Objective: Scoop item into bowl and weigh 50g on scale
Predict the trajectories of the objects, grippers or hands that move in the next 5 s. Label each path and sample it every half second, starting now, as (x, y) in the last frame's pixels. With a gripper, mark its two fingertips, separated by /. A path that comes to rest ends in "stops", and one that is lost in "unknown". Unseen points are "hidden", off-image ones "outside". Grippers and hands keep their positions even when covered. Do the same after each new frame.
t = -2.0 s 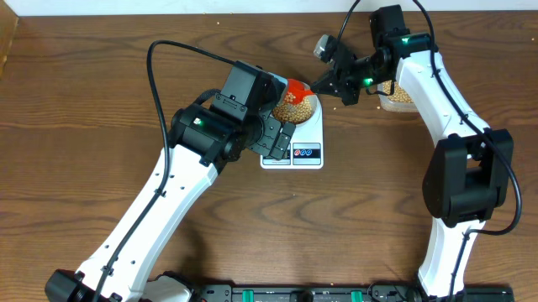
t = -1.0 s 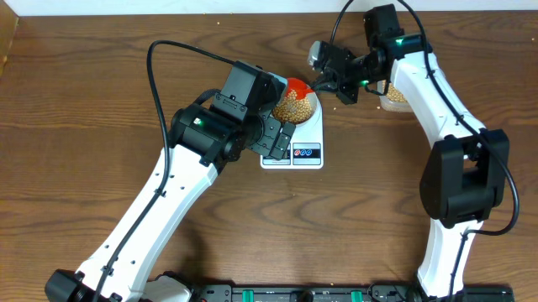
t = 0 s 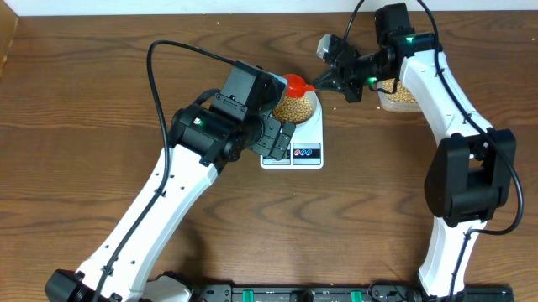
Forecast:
red measuring scoop: (300, 86) (303, 90) (303, 91) (301, 97) (299, 101) (300, 102) (301, 96) (301, 96) (301, 95) (300, 94) (324, 73)
robot's right gripper: (314, 84)/(314, 84) (314, 88)/(314, 88) (313, 89)/(313, 89) (307, 96)/(307, 96) (308, 101)/(308, 101) (311, 99)/(311, 99) (316, 92)/(316, 92) (315, 92)/(315, 92) (316, 92)/(316, 92) (314, 91)/(314, 91) (355, 57)/(355, 57)

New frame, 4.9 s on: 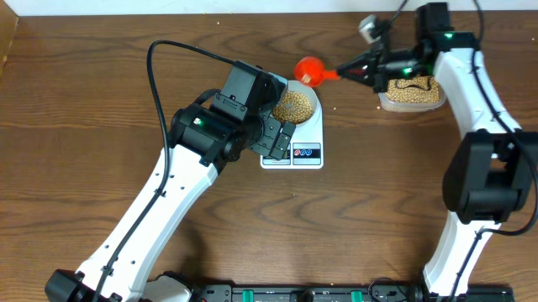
red measuring scoop: (316, 73) (354, 74) (392, 74) (430, 75) (424, 79) (421, 82) (427, 83) (431, 86) (430, 93) stops
robot's right gripper: (342, 68)/(342, 68) (419, 43)/(419, 43) (448, 72)/(448, 72) (434, 73)/(434, 73) (427, 74)/(427, 74) (423, 76)/(428, 75) (438, 60)/(449, 70) (422, 65)/(441, 85) (425, 86)/(459, 108) (429, 92)/(467, 109) (442, 57)/(487, 67)

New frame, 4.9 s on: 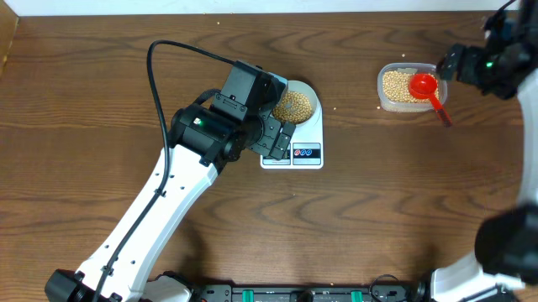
robot's right gripper: (439, 66)/(482, 77) (449, 42)/(496, 49) (451, 48)/(503, 50) (454, 37)/(516, 23) (437, 70)/(498, 56) (424, 112)/(483, 101) (419, 137)/(477, 127) (419, 152)/(477, 146) (414, 165)/(467, 161) (411, 169)/(461, 165) (411, 169)/(461, 165)

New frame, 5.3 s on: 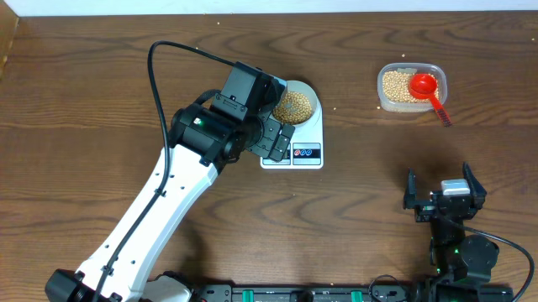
robot's left gripper: (243, 117)/(283, 137) (244, 121)/(283, 141) (217, 115)/(260, 123) (204, 140)/(247, 146) (211, 158)/(252, 173) (209, 172)/(249, 189) (204, 171)/(245, 188) (141, 172)/(187, 170) stops

